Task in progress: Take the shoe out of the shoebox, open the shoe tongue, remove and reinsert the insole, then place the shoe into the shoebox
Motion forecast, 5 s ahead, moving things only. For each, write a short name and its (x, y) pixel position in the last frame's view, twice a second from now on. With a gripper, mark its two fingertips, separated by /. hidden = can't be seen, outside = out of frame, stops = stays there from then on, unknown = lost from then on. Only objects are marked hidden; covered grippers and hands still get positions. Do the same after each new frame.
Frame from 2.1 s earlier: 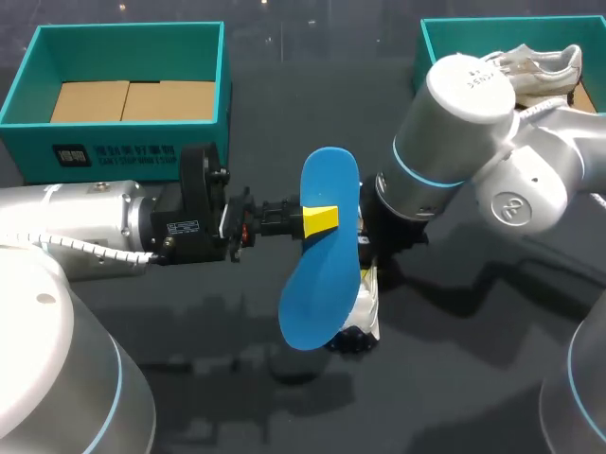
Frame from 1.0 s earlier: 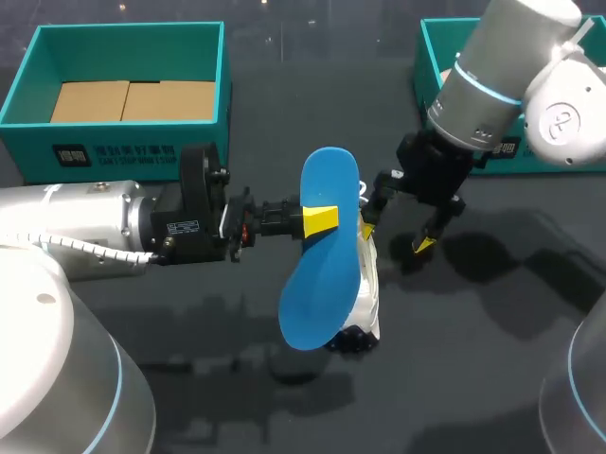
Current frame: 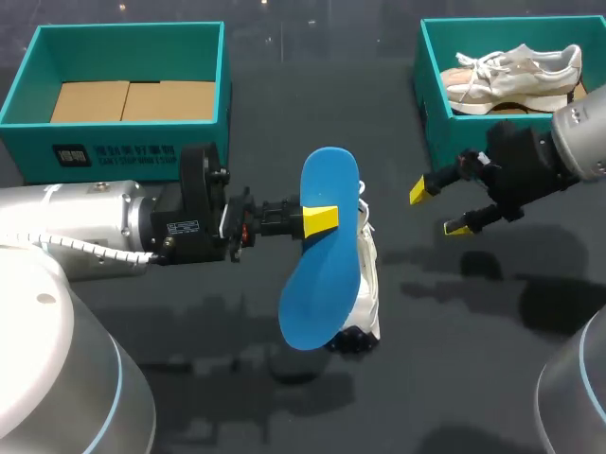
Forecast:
blue and black insole: (322, 253) (322, 253) (322, 250) (322, 232) (324, 209) (334, 201) (345, 193) (355, 185) (358, 185) (360, 189) (360, 190)
robot's left gripper: (338, 213)/(338, 215) (338, 213)/(338, 215) (338, 213)/(338, 215) (335, 204)/(335, 207) (337, 192)/(336, 196) (352, 193)/(352, 198) (359, 197)/(359, 201) (372, 203)/(371, 206) (373, 218)/(373, 220) (368, 221)/(368, 223) (368, 223)/(368, 224)
robot's right gripper: (411, 200)/(442, 227) (422, 185)/(438, 225) (420, 168)/(427, 213) (419, 159)/(420, 209) (417, 154)/(417, 206) (421, 136)/(414, 193) (421, 135)/(414, 189) (415, 140)/(405, 188) (407, 140)/(396, 186) (405, 144)/(394, 186) (400, 144)/(390, 186)

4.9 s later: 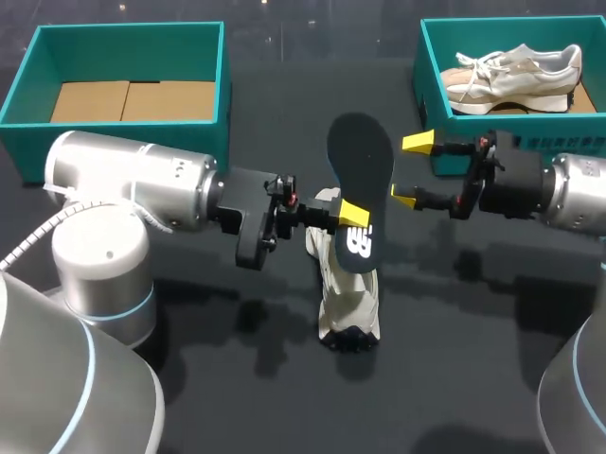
robot's left gripper: (368, 223)/(367, 225) (371, 223)/(371, 224) (371, 225)/(371, 227) (372, 223)/(372, 225) (372, 219)/(372, 221) (372, 218)/(372, 220) (372, 217)/(372, 219) (360, 203)/(356, 224) (323, 169)/(305, 207) (309, 137)/(284, 175) (304, 91)/(262, 127)
robot's right gripper: (401, 145)/(391, 186) (388, 153)/(381, 193) (373, 167)/(372, 185) (372, 172)/(372, 180) (373, 167)/(372, 177) (370, 169)/(370, 177) (366, 174)/(366, 176) (369, 175)/(369, 177) (370, 184)/(370, 186) stops

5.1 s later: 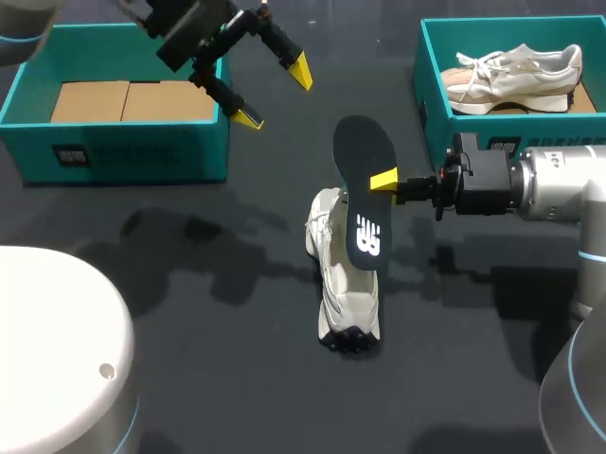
blue and black insole: (365, 190) (365, 190) (365, 190) (365, 190) (365, 190) (365, 190) (365, 190) (367, 185) (368, 179) (367, 176) (364, 172)
robot's left gripper: (308, 86)/(264, 122) (345, 57)/(286, 84) (366, 68)/(300, 75) (388, 66)/(323, 64) (411, 68)/(346, 66) (387, 58)/(321, 68) (358, 82)/(297, 104) (346, 71)/(295, 105) (334, 102)/(291, 138) (322, 102)/(295, 143) (323, 117)/(309, 156)
robot's right gripper: (370, 184)/(369, 186) (370, 184)/(369, 186) (369, 184)/(369, 186) (370, 184)/(369, 186) (369, 184)/(369, 186) (369, 184)/(369, 186) (369, 184)/(369, 186) (369, 184)/(369, 186) (372, 171)/(372, 174) (373, 171)/(372, 173) (368, 164)/(368, 166)

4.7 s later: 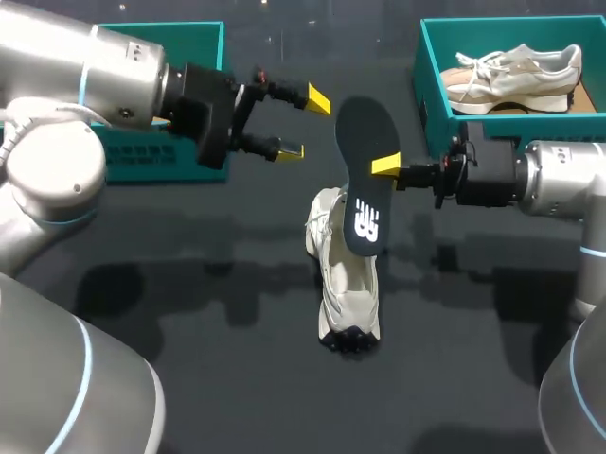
blue and black insole: (366, 174) (363, 171) (356, 172) (350, 177) (351, 178) (346, 178) (341, 178) (335, 179) (335, 186) (342, 191) (354, 194)
robot's left gripper: (328, 112)/(304, 151) (325, 120)/(313, 160) (348, 134)/(341, 163) (359, 142)/(354, 158) (362, 147)/(359, 155) (363, 148)/(360, 155) (362, 150)/(361, 153) (343, 155)/(343, 157) (340, 168)/(339, 171) (355, 173)/(355, 177) (359, 178)/(359, 182)
robot's right gripper: (371, 168)/(371, 170) (367, 164)/(367, 166) (360, 165)/(359, 167) (353, 168)/(353, 171) (355, 170)/(355, 172) (356, 167)/(356, 170) (359, 164)/(358, 176) (384, 153)/(382, 186) (403, 174)/(401, 187) (409, 183)/(410, 174) (411, 202)/(419, 179)

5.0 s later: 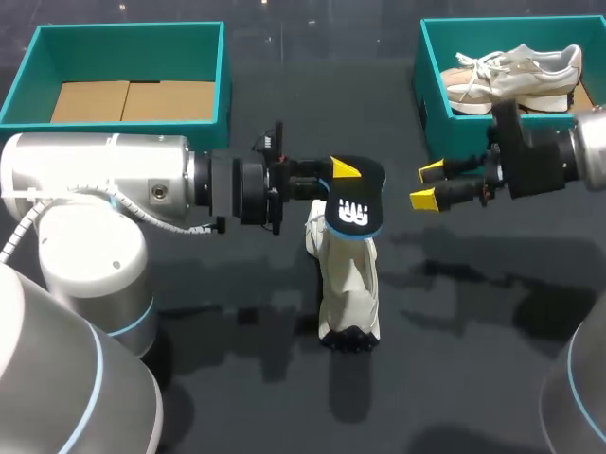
blue and black insole: (354, 194) (350, 200) (350, 224) (348, 236) (347, 247) (345, 259) (343, 272) (343, 280) (347, 280) (352, 280) (354, 277)
robot's left gripper: (359, 178)/(359, 182) (361, 203)/(361, 207) (363, 223)/(363, 227) (361, 234)/(361, 238) (364, 249)/(364, 253) (359, 256)/(359, 260) (353, 260)/(353, 264) (355, 275)/(354, 279) (358, 278)/(358, 282) (364, 279)/(364, 283) (365, 277)/(364, 281)
robot's right gripper: (411, 202)/(419, 179) (419, 254)/(422, 209) (421, 269)/(421, 221) (411, 278)/(405, 231) (402, 286)/(397, 240) (391, 302)/(388, 253) (387, 312)/(386, 263) stops

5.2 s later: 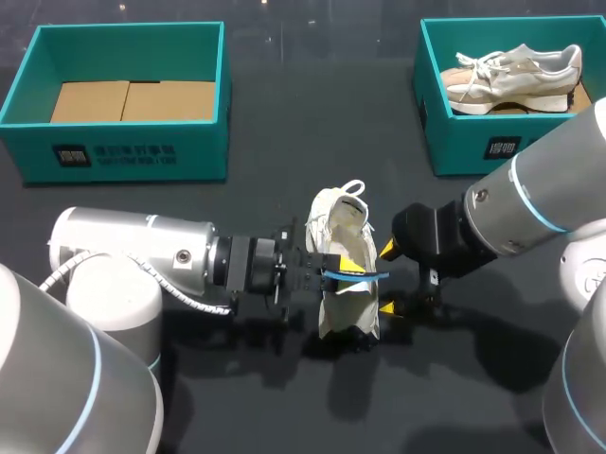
blue and black insole: (354, 276) (352, 272) (350, 269) (350, 266) (349, 264) (349, 267) (350, 268) (349, 266) (348, 263) stops
robot's left gripper: (364, 276)/(364, 280) (362, 274)/(361, 277) (358, 271)/(358, 275) (354, 271)/(354, 274) (353, 269)/(353, 272) (358, 260)/(358, 274) (362, 256)/(362, 274) (365, 268)/(364, 272) (358, 268)/(358, 271) (361, 259)/(361, 269) (366, 257)/(366, 272)

